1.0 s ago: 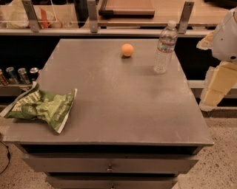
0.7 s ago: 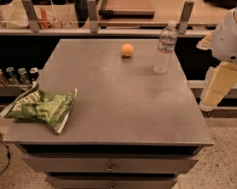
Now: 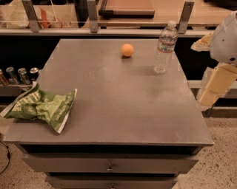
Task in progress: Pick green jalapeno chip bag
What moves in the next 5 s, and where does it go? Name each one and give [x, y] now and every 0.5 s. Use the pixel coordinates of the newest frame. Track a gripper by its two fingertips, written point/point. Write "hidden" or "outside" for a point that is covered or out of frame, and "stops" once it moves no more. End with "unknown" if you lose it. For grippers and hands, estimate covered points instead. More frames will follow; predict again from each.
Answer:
robot gripper with beige fingers: [192, 47]/[200, 109] [175, 52]/[182, 111] [159, 56]/[165, 114] [140, 58]/[144, 115] [117, 55]/[118, 113] [97, 55]/[96, 112] [82, 60]/[79, 116] [70, 63]/[66, 118] [61, 61]/[60, 117] [53, 66]/[55, 121] [51, 77]/[52, 126]

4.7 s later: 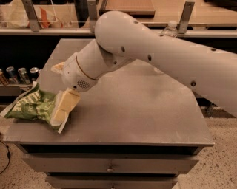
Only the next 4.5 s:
green jalapeno chip bag: [42, 107] [42, 107] [40, 106] [37, 103] [41, 98] [47, 89] [53, 77] [57, 68] [58, 64] [59, 62]
robot gripper with beige fingers: [51, 69]/[53, 124] [51, 81]/[52, 128] [50, 91]/[50, 126] [50, 98]/[48, 121] [53, 97]/[52, 113] [60, 89]/[58, 101] [67, 78]/[65, 90] [71, 68]/[69, 81] [74, 64]/[72, 76] [74, 63]/[73, 75]

